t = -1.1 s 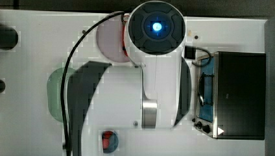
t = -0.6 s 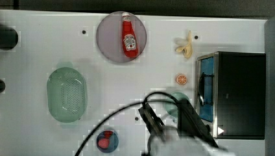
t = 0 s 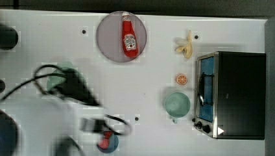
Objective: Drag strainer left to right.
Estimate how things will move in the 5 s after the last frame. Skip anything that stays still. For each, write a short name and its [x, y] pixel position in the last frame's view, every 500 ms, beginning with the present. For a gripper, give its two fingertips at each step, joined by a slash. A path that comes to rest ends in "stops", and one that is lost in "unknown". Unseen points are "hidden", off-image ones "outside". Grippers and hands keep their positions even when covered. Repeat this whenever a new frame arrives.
green oval strainer: [67, 94] [67, 94] [67, 94] [67, 94] [67, 94] [67, 94] [69, 94] [82, 93] [95, 90] [113, 87] [125, 87]
gripper: [90, 119]/[72, 94] [47, 122]/[38, 101] [50, 106]/[46, 86] [69, 103]/[69, 85] [77, 101]/[77, 84] [77, 100]/[77, 83] [83, 99]/[84, 82] [97, 101]/[98, 84] [109, 97]/[110, 80] [125, 94]/[125, 77] [138, 94]/[137, 77]

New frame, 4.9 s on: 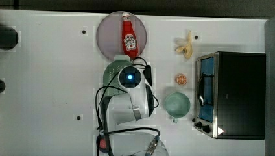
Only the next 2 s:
green oval strainer: [123, 87] [133, 89] [140, 90] [145, 89] [148, 89]
gripper: [136, 94]/[136, 76] [144, 98]/[142, 81] [157, 97]/[157, 80] [158, 99]/[156, 82] [155, 97]/[147, 78]

